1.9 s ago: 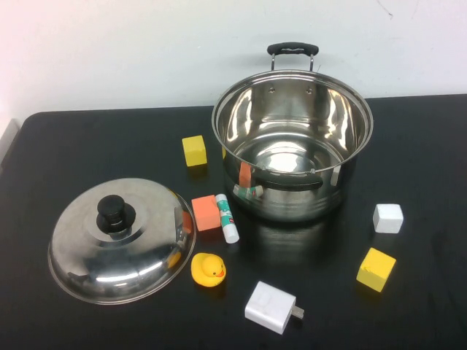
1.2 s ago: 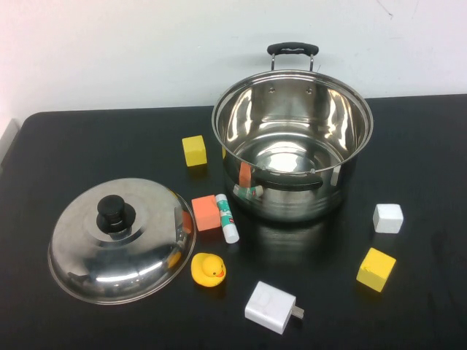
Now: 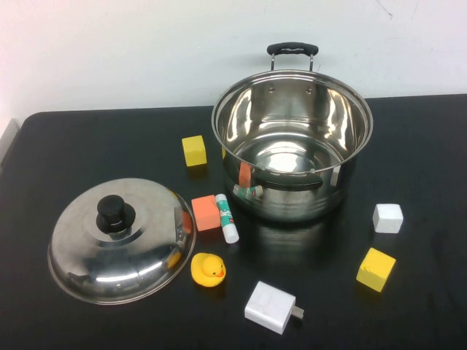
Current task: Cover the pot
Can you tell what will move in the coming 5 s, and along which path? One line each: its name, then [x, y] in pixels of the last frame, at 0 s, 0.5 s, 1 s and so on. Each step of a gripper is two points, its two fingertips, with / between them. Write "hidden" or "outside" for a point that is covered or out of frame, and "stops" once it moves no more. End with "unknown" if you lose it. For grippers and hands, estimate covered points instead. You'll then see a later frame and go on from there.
steel pot lid with black knob: [122, 240] [122, 240] [122, 240] [122, 240] [122, 240] [122, 240] [123, 239] [120, 237] [110, 209] [185, 71] [280, 87]
robot's left gripper: outside outside outside outside [28, 149]/[66, 152] [84, 195]/[118, 199] [93, 204]/[125, 203] [103, 198]/[128, 196] [90, 165]/[113, 163] [173, 13]/[199, 15] [299, 30]/[323, 35]

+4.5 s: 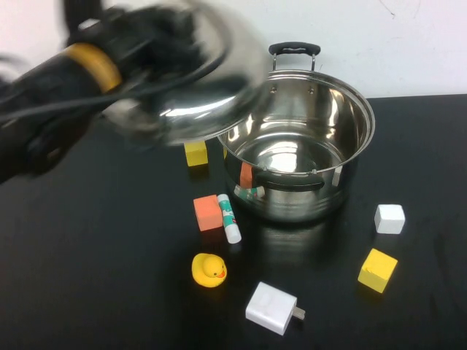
steel pot lid with black knob: [185, 71] [280, 87] [293, 107] [294, 111] [298, 115] stops
steel pot with black handles: [292, 142] [292, 142] [292, 142] [292, 142] [297, 143] stops
robot's left gripper: [173, 13]/[199, 15] [299, 30]/[323, 35] [292, 63]/[314, 67] [290, 65]/[312, 65] [298, 77]/[321, 80] [297, 79]/[328, 82] [273, 25]/[294, 27] outside outside outside outside

